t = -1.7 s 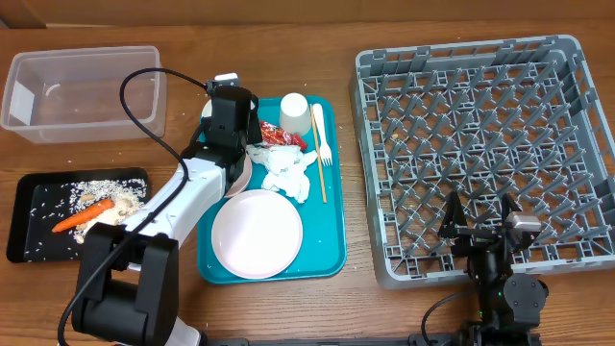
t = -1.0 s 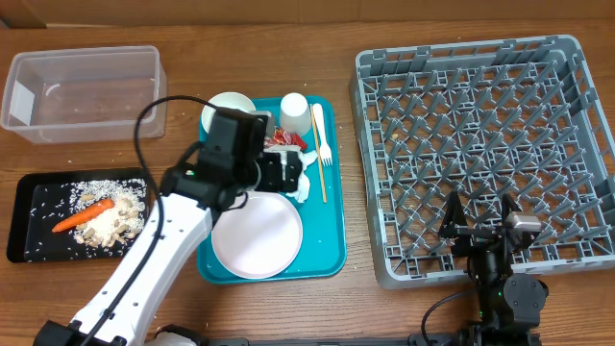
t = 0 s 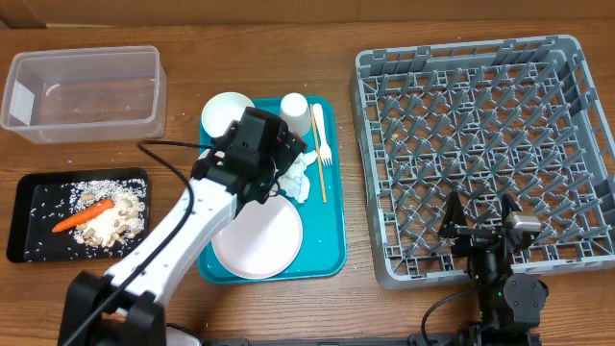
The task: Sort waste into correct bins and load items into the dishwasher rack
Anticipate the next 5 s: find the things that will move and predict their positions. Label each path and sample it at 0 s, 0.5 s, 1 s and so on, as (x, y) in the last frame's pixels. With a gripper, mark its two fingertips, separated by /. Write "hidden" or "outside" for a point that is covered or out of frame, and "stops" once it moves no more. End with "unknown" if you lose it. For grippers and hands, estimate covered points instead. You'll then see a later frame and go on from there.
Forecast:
red snack wrapper: (282, 136) hidden hidden (282, 136) (282, 136) (282, 136) (282, 136) (282, 136) (283, 140) (286, 140) (248, 111)
crumpled white napkin: (283, 170) (285, 170) (285, 169) (283, 167) (283, 165) (283, 164) (283, 164) (283, 163) (285, 163) (285, 162) (252, 138)
robot's left gripper: (269, 177)/(295, 140) (278, 184)/(301, 150) (281, 179)/(301, 144) (274, 176)/(294, 141) (276, 172)/(293, 140) (275, 170)/(290, 139) (274, 167)/(288, 136) (277, 168)/(289, 142) (286, 157)/(286, 157) (287, 155)/(287, 155) (265, 134)/(265, 134)

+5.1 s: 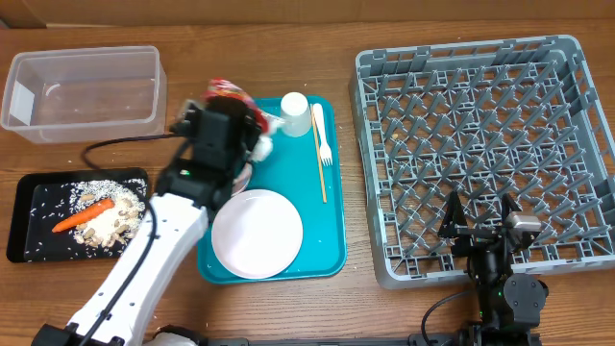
red snack wrapper: (238, 104) (83, 75) (66, 76) (76, 68) (124, 85) (135, 89) stops
crumpled white napkin: (244, 133) (88, 98) (71, 97) (69, 89) (103, 105) (110, 111) stops
robot's left gripper: (242, 127)/(242, 126) (101, 98)/(101, 98) (79, 97)/(80, 96) (87, 90)/(88, 89) (87, 99)/(108, 73) (72, 88)/(104, 54) (141, 170)/(172, 138) (169, 243)/(202, 208) (160, 254)/(198, 221) (202, 181)/(249, 194) (206, 201)/(253, 224)

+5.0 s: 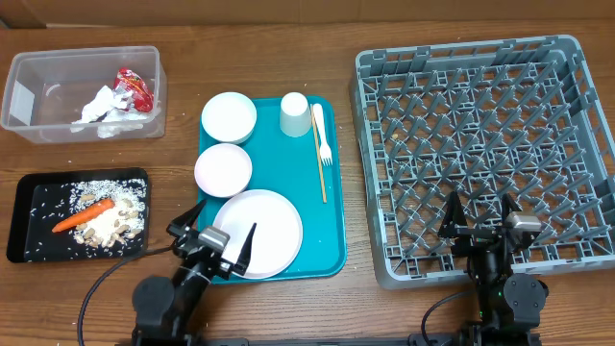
robot's left gripper: (206, 201)/(253, 224) (190, 193)/(242, 212) (167, 200)/(221, 207) stops
robot's right gripper: (453, 193)/(503, 195) (453, 193)/(503, 195) (453, 193)/(503, 195) (453, 193)/(503, 195) (453, 193)/(503, 195) (413, 214)/(440, 202) (405, 234)/(408, 221) (446, 242)/(469, 218) (446, 172)/(487, 173) (335, 187)/(385, 170) (279, 215)/(324, 198)

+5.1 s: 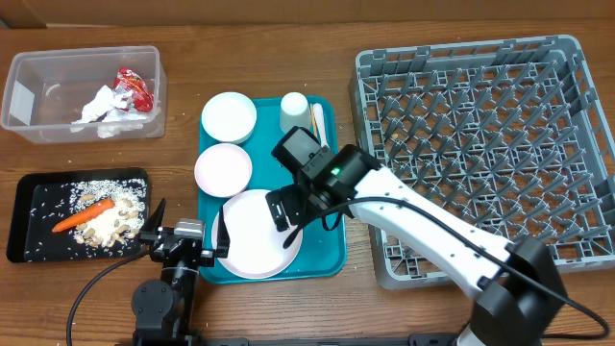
large pink plate: (257, 234) (257, 234) (257, 234) (261, 234) (308, 191) (462, 82) (509, 54) (502, 67) (494, 93) (495, 103) (496, 104)
robot's right gripper: (277, 218)/(321, 202) (273, 221)/(309, 209) (284, 225)/(307, 219) (302, 228)/(303, 228) (350, 190)/(351, 190) (519, 100)/(519, 100) (568, 68)/(569, 68) (551, 74)/(552, 74) (506, 74)/(532, 75) (375, 79)/(426, 78) (275, 85)/(318, 81)

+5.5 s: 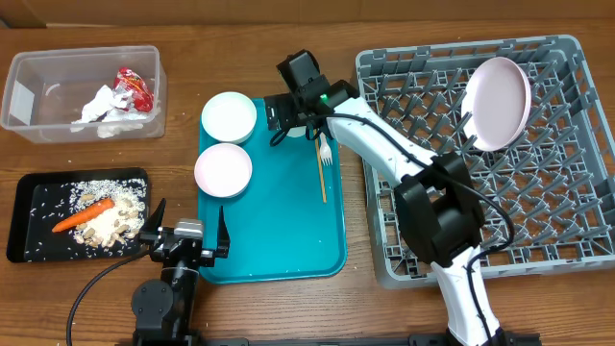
white cup: (295, 114) (298, 115) (314, 111) (498, 51) (529, 126) (541, 156) stops
wooden chopstick: (319, 154) (319, 154) (318, 155) (318, 155) (318, 155) (318, 155) (318, 155) (317, 155) (316, 156) (313, 156) (350, 106)
robot's right gripper: (272, 114)/(312, 107) (280, 111)/(310, 106) (293, 101)/(319, 98) (516, 38)/(550, 54) (569, 120)/(594, 141) (540, 125)/(576, 156) (372, 88)/(412, 93) (295, 167)/(323, 166) (299, 184)/(325, 183) (315, 186)/(315, 186) (345, 136)/(345, 136)

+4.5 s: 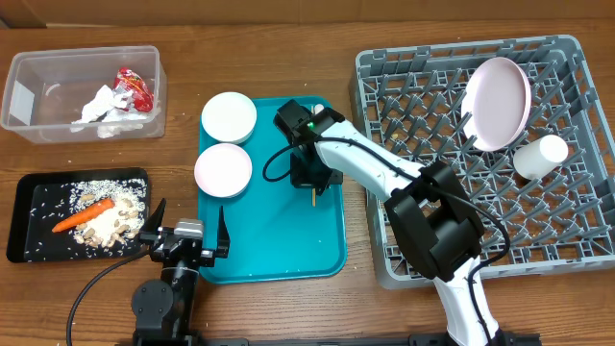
wooden chopstick: (313, 156) (350, 106) (378, 94) (378, 118) hidden hidden hidden hidden hidden hidden hidden
robot's right gripper: (315, 186)/(315, 186) (345, 136)/(345, 136) (382, 130)/(383, 130) (377, 146)/(387, 145) (353, 139)/(385, 137) (280, 129)/(320, 122) (300, 135)/(337, 129) (297, 139)/(334, 133) (295, 139)/(330, 134) (294, 138)/(329, 133) (300, 144)/(324, 141)

